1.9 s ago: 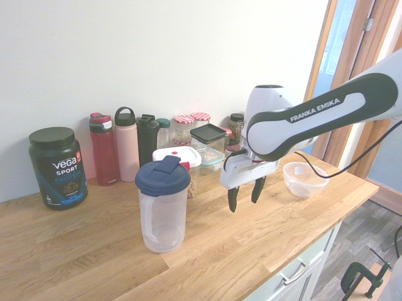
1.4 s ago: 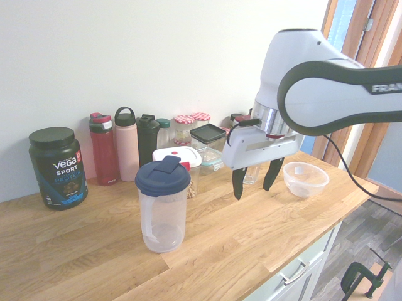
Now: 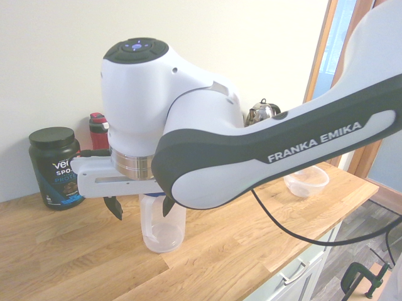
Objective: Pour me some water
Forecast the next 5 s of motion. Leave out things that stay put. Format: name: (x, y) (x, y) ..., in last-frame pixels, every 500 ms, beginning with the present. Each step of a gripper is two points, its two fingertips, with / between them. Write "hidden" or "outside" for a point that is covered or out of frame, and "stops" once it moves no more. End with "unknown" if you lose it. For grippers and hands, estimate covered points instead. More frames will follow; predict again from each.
clear pitcher with blue lid: (163, 204) (163, 204) (163, 204) (160, 203) (154, 196) (158, 187) (203, 174) (248, 132) (288, 93) (296, 91) (286, 99)
robot gripper: (121, 219)/(165, 216) (117, 218)/(158, 215) (122, 219)/(153, 218) (131, 221)/(147, 220) (144, 220)/(155, 218) (163, 203)/(178, 196) (221, 181)/(230, 175) (271, 134)/(273, 129) (310, 91)/(308, 87) (316, 85)/(314, 82) (304, 91)/(301, 88)

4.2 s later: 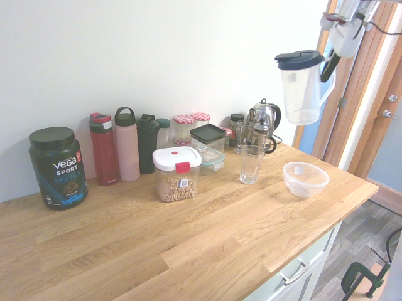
clear pitcher with blue lid: (303, 87) (292, 94) (283, 103) (282, 116) (277, 124) (282, 132) (283, 133) (286, 134) (290, 114) (282, 131) (240, 163)
robot gripper: (323, 82)/(322, 78) (311, 87)/(309, 84) (300, 94)/(297, 91) (298, 109)/(295, 105) (295, 117)/(291, 114) (301, 126)/(298, 122) (302, 128)/(299, 124) (305, 129)/(302, 125) (310, 106)/(307, 102) (306, 125)/(304, 120) (264, 164)/(267, 158)

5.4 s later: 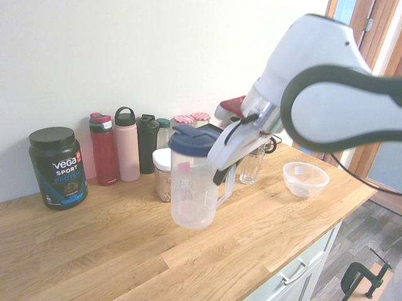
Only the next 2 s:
clear pitcher with blue lid: (197, 176) (185, 197) (183, 203) (186, 202) (188, 203)
robot gripper: (216, 184)/(224, 181) (205, 207)/(212, 202) (203, 214)/(210, 208) (203, 211)/(222, 196) (241, 203)/(258, 184)

